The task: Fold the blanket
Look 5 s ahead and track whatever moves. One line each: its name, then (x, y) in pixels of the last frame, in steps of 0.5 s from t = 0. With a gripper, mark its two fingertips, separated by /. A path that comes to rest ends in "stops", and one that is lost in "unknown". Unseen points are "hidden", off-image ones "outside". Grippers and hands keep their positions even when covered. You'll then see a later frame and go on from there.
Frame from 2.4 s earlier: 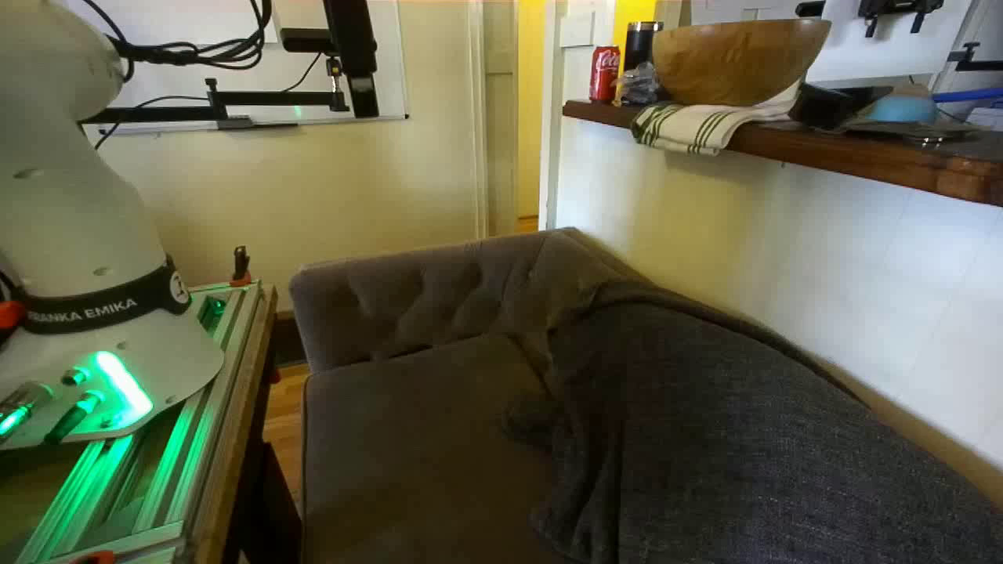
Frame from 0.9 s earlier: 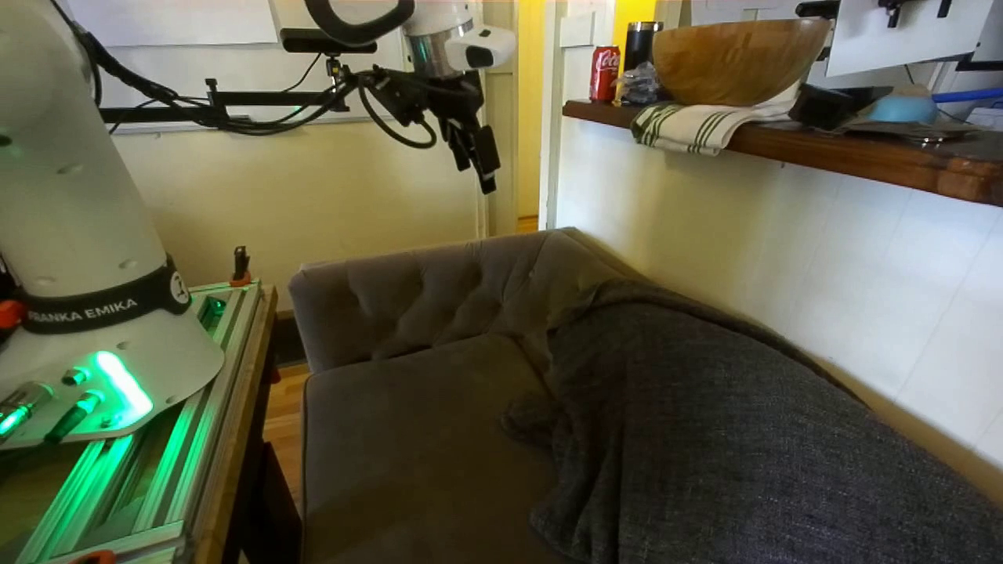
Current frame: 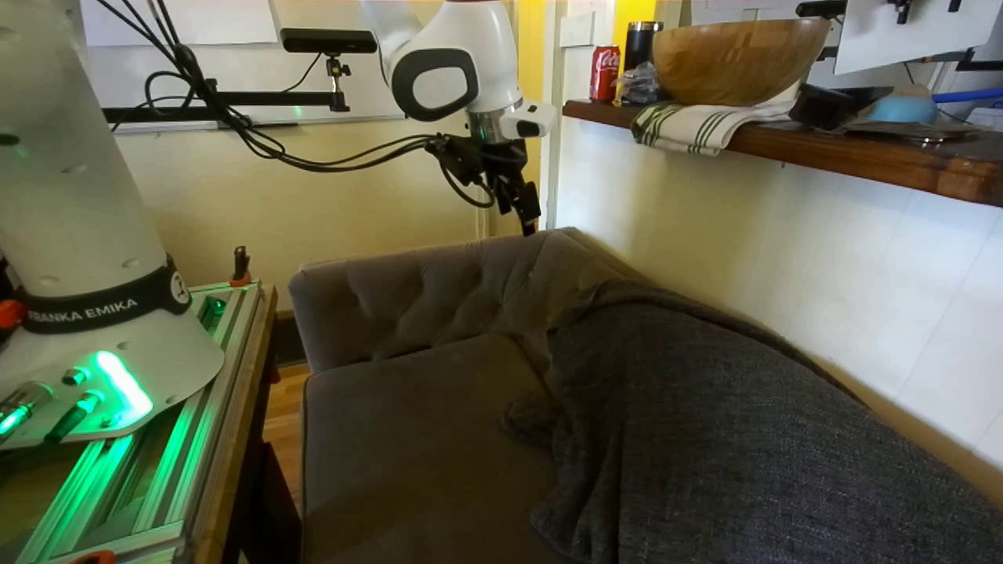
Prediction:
dark gray blanket: (724, 448) (724, 448) (724, 448) (724, 448) (724, 448) (724, 448) (711, 441) (633, 421) (615, 430) (614, 447) (612, 462)
gripper: (530, 233)/(508, 213) (557, 250)/(532, 232) (587, 275)/(563, 257) (604, 296)/(582, 277) (607, 307)/(591, 292) (592, 296)/(589, 292) (578, 256)/(578, 256) (576, 182)/(576, 182) (577, 184)/(577, 184) (559, 226)/(559, 226) (524, 274)/(524, 274)

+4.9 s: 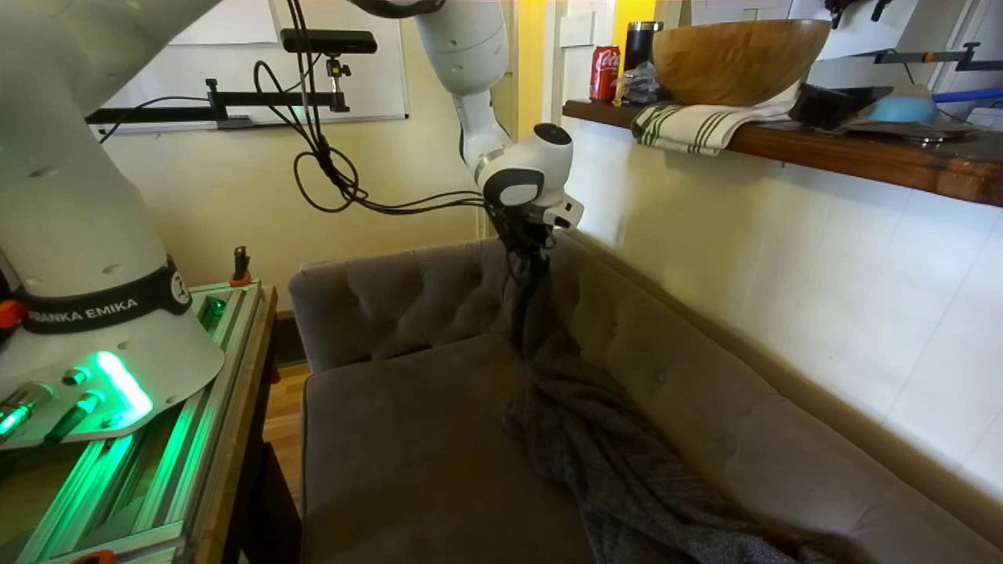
dark gray blanket: (613, 462) (605, 462) (567, 453) (531, 466) (518, 465) (523, 470) stops
gripper: (528, 267)/(528, 267) (473, 312)/(473, 311) (363, 315)/(363, 315) (321, 315)/(322, 315) (399, 311)/(399, 311) (454, 297)/(454, 287) (514, 303)/(508, 280) (532, 311)/(524, 285) (607, 367)/(597, 343) (631, 422)/(623, 393) (624, 487)/(627, 445)

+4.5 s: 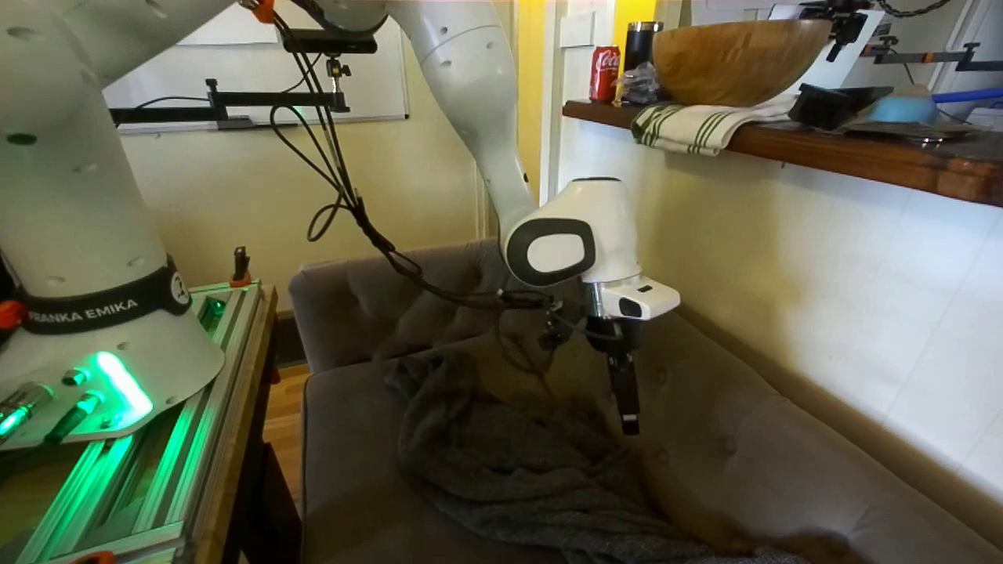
dark gray blanket: (525, 473) (525, 473) (526, 474) (527, 474) (528, 475) (566, 469) (603, 464) (593, 416) (582, 367) (574, 316) (568, 281)
gripper: (632, 427)/(625, 398) (622, 489)/(627, 447) (600, 515)/(610, 471) (595, 545)/(601, 509) (603, 532)/(605, 522) (605, 476)/(606, 470) (610, 398)/(611, 393) (606, 299)/(607, 293) (591, 204)/(592, 198) (576, 122)/(576, 116) (556, 22)/(555, 15)

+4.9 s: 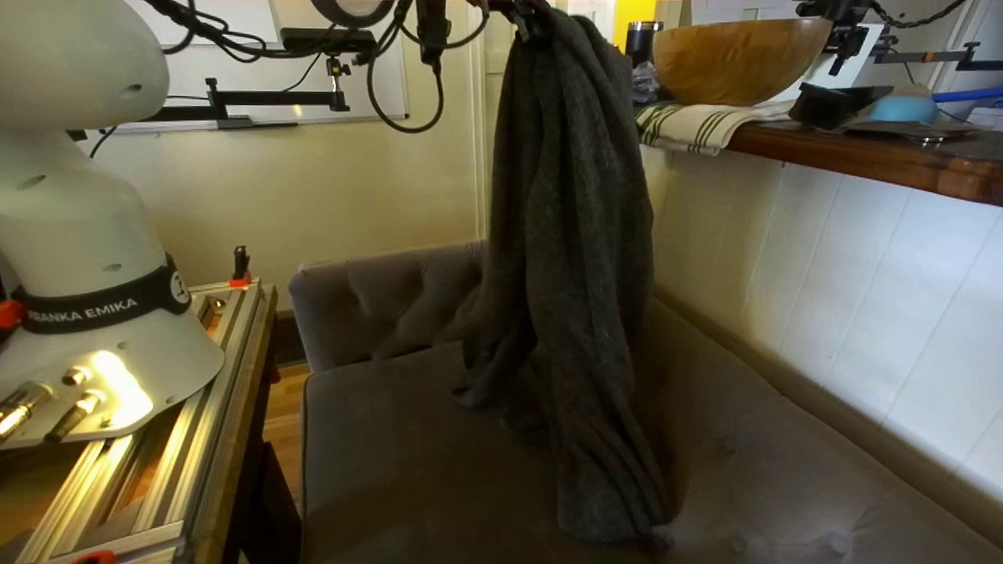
dark gray blanket: (570, 274) (560, 299) (544, 375) (533, 424) (525, 447) (534, 460) (534, 467) (538, 476) stops
gripper: (561, 37)/(560, 30) (566, 73)/(566, 67) (554, 218)/(555, 213) (495, 294)/(497, 290) (511, 319)/(512, 316) (551, 347)/(552, 343) (548, 361)/(549, 357) (544, 404)/(546, 400) (541, 428)/(544, 422) (581, 379)/(591, 356) (542, 348)/(545, 310)

